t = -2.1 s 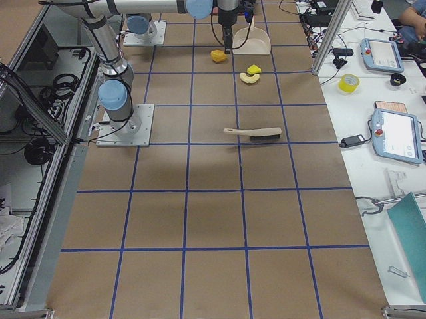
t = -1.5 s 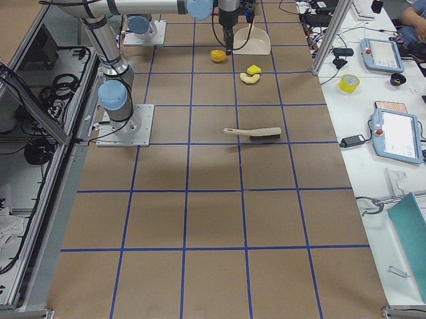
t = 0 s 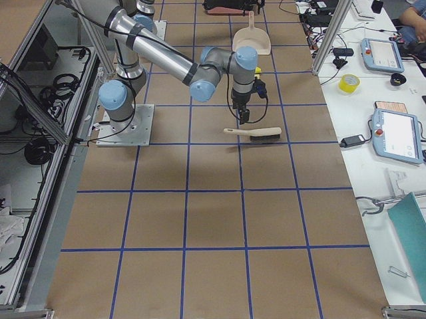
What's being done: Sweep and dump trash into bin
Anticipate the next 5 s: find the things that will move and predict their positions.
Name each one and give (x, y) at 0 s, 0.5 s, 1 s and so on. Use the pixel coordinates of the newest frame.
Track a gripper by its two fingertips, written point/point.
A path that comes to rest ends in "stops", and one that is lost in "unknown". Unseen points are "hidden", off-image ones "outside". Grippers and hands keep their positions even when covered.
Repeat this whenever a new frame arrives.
beige hand brush with black bristles: (258, 133) (258, 133) (258, 133) (258, 130) (258, 117) (258, 104) (256, 92) (253, 81) (252, 70) (253, 60) (255, 57)
yellow sponge piece: (254, 70) (254, 70) (254, 70) (254, 70) hidden hidden hidden (254, 70) (251, 61) (248, 51) (246, 48)
pale curved peel piece: hidden hidden hidden hidden hidden (250, 78) (249, 78) (248, 77) (246, 69) (243, 58) (242, 56)
robot's left gripper: (257, 16)/(244, 18) (256, 22)/(243, 23) (257, 26)/(244, 27) (255, 30)/(242, 31) (256, 33)/(243, 33) (252, 35)/(249, 35) (250, 37)/(249, 37) stops
robot's right gripper: (235, 110)/(241, 124) (234, 120)/(240, 135) (232, 125)/(237, 139) (233, 130)/(235, 137) (234, 129)/(235, 133) (236, 104)/(237, 107) (234, 85)/(234, 89) (232, 75)/(231, 78) (233, 65)/(232, 68) (233, 51)/(232, 54) (233, 40)/(232, 43)

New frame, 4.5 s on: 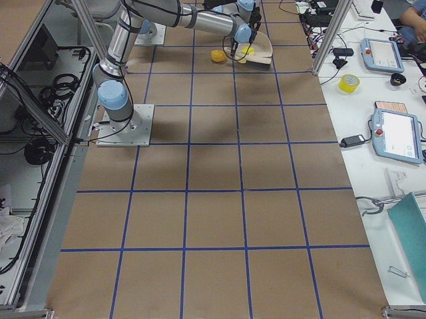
beige hand brush with black bristles: (252, 60) (255, 57) (258, 54) (258, 54) (245, 61) (233, 66) (224, 63) (225, 60) (228, 59) (227, 55) (230, 47)
beige dustpan: (253, 44) (252, 42) (252, 40) (250, 38) (244, 38) (238, 37) (234, 37) stops
yellow sponge piece: (248, 51) (246, 48) (244, 45) (241, 43) (234, 42) (226, 40) (223, 41) stops
pale curved peel piece: (243, 58) (242, 56) (241, 54) (239, 52) (235, 52) (233, 51) (232, 52) (231, 53) (231, 53) (231, 51) (232, 46)
robot's left gripper: (249, 38)/(247, 38) (249, 38)/(248, 38) (249, 36)/(248, 36) (247, 30)/(246, 30) (242, 32)/(241, 32) (236, 30)/(235, 30) (231, 33)/(230, 33) stops
robot's right gripper: (233, 52)/(232, 55) (233, 40)/(232, 43) (237, 42)/(236, 45) (239, 45)/(238, 48) (226, 52)/(225, 54) (212, 57)/(210, 60) (203, 53)/(201, 55) (207, 53)/(206, 56) (210, 54)/(209, 56) (208, 51)/(207, 54) (209, 45)/(209, 48)

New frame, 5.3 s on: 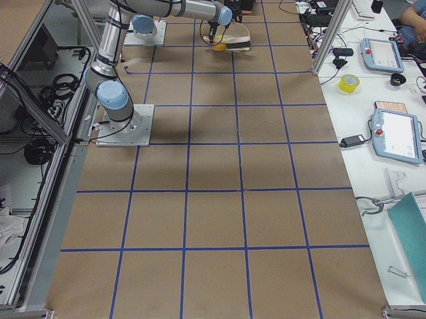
beige hand brush with black bristles: (232, 42) (229, 41) (225, 40) (221, 42) (218, 47) (215, 52) (222, 47) (225, 44) (226, 44) (233, 52) (248, 75)
robot's right gripper: (212, 40)/(211, 43) (212, 35)/(211, 38) (207, 33)/(206, 35) (198, 40)/(197, 42) (193, 47)/(192, 49) (195, 48)/(195, 51) (202, 41)/(201, 43) (204, 38)/(203, 40) (202, 37)/(201, 39) (210, 43)/(209, 46) (225, 67)/(225, 70)

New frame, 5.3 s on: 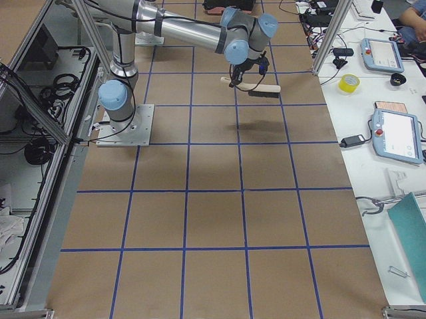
beige hand brush with black bristles: (257, 88) (259, 104) (260, 119) (261, 131) stops
robot's left gripper: (231, 28)/(231, 28) (235, 12)/(234, 12) outside outside outside outside outside outside outside outside outside
robot's right gripper: (231, 83)/(230, 87) (236, 110)/(236, 114) (237, 124)/(237, 129) (236, 129)/(236, 133) (235, 130)/(235, 134) (235, 129)/(236, 135) (236, 127)/(237, 136) (238, 120)/(240, 133) (244, 90)/(245, 105) (245, 70)/(244, 84) (241, 54)/(240, 68)

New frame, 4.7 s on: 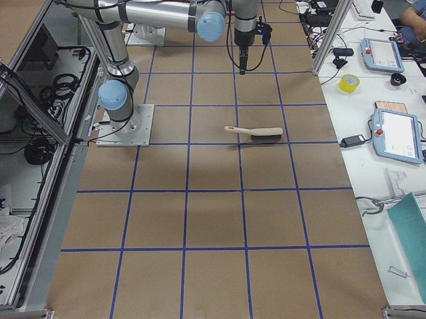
beige dustpan: hidden hidden hidden hidden hidden hidden hidden hidden (253, 13) (254, 20) (256, 31)
robot's left gripper: outside outside outside outside outside outside outside outside outside (254, 14)/(253, 14) (257, 22)/(255, 22)
robot's right gripper: (243, 61)/(242, 74) (239, 50)/(239, 63) (237, 47)/(237, 59) (236, 47)/(236, 59) (237, 47)/(237, 60) (237, 47)/(237, 60) (237, 49)/(237, 62) stops

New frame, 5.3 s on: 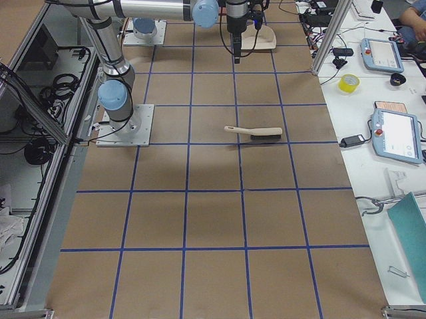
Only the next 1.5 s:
robot's left gripper: (260, 19)/(252, 19) (259, 7)/(246, 8) outside outside
robot's right gripper: (237, 51)/(237, 63) (238, 51)/(238, 63) (238, 50)/(238, 62) (236, 41)/(236, 55)

